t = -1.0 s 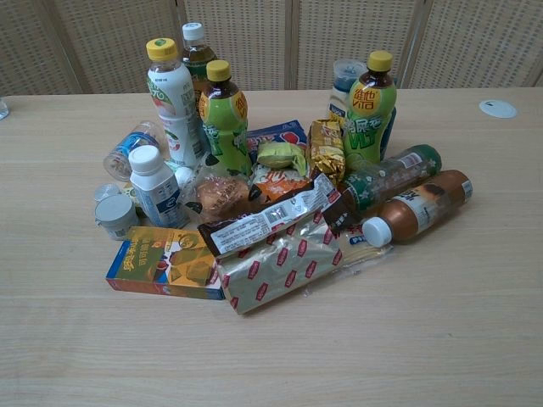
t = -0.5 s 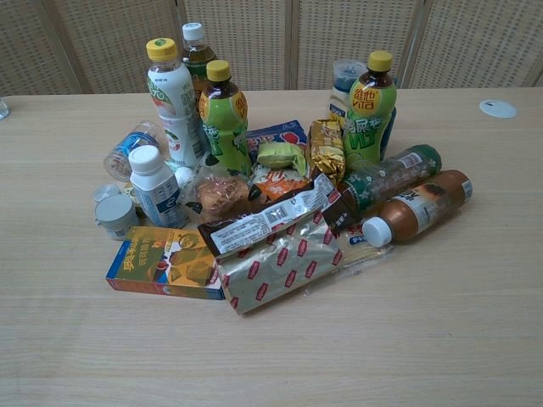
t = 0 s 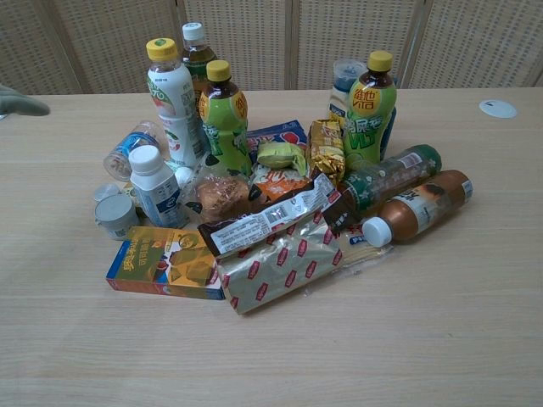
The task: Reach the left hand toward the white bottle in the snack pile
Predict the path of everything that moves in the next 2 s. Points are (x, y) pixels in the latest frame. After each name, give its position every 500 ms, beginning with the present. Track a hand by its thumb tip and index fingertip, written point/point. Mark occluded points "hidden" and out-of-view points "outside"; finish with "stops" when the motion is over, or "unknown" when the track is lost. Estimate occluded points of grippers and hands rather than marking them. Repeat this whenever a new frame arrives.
white bottle with blue label: (158, 188) (158, 188) (158, 188) (151, 172) (133, 132)
gray five-fingered robot hand: (0, 193)/(49, 110) (95, 214)/(159, 125) (133, 217)/(178, 148) (148, 195)/(168, 152) (137, 153)/(148, 109)

